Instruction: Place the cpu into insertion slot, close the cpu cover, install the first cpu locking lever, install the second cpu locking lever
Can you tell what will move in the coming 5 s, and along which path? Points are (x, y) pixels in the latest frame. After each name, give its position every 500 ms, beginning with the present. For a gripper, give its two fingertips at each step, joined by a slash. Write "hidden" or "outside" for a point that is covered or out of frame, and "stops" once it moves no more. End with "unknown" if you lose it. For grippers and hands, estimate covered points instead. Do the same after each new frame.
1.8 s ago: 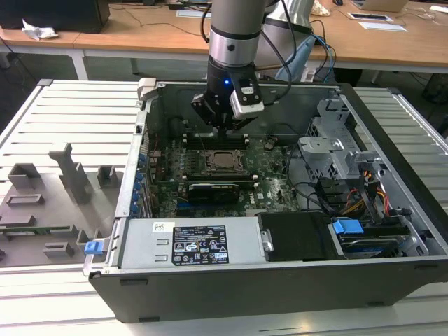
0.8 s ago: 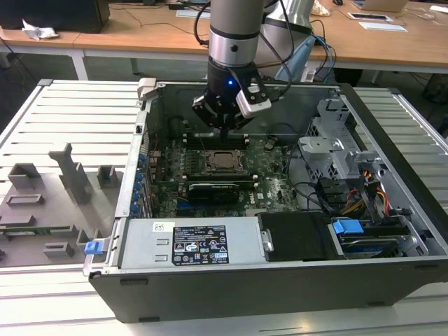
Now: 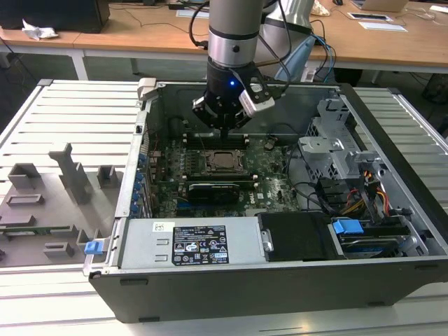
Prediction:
gripper: (223, 143)/(223, 143) (219, 143)/(219, 143) (209, 143)/(208, 143) (199, 143)/(199, 143) (193, 142)/(193, 142) (191, 140)/(191, 140) (191, 137)/(191, 137) (191, 136)/(191, 136) (193, 135)/(192, 135) (196, 135)/(195, 135) (199, 135)/(199, 135)

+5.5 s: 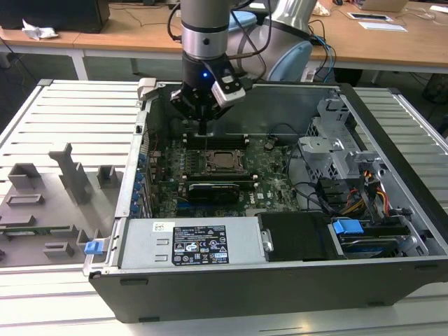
first metal cpu locking lever: (206, 141) (217, 143) (221, 144) stops
gripper: (203, 135)/(203, 135) (209, 135)/(208, 135) (216, 136)/(215, 136) (216, 134)/(216, 134) (216, 135)/(216, 135) (217, 137)/(217, 137) (221, 140)/(221, 140) stops

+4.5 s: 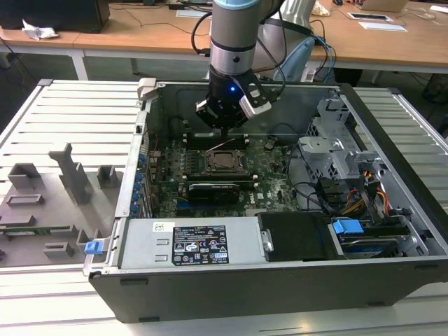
gripper: (223, 141)/(223, 141) (224, 141)/(224, 141) (225, 141)/(225, 141) (226, 141)/(226, 141) (227, 142)/(226, 142) (228, 144)/(228, 144) (229, 145)/(229, 145) (230, 147)/(229, 147) (230, 148)/(230, 148) stops

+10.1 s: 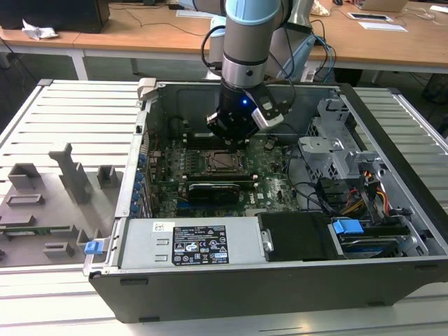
gripper: (232, 152)/(232, 152) (234, 142)/(233, 142) (234, 144)/(234, 144) (234, 147)/(234, 147) (234, 147)/(234, 147) (235, 153)/(235, 153) (236, 157)/(235, 157) (236, 159)/(236, 159) (234, 162)/(233, 162) (230, 163)/(230, 163) (225, 165)/(224, 165)

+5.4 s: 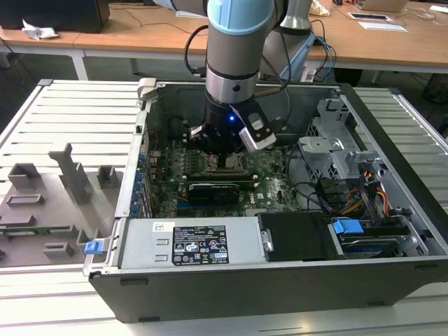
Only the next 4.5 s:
gripper: (221, 166)/(221, 166) (219, 167)/(219, 167) (216, 167)/(216, 167) (213, 169)/(213, 169) (213, 171)/(212, 171) (209, 171)/(209, 171) stops

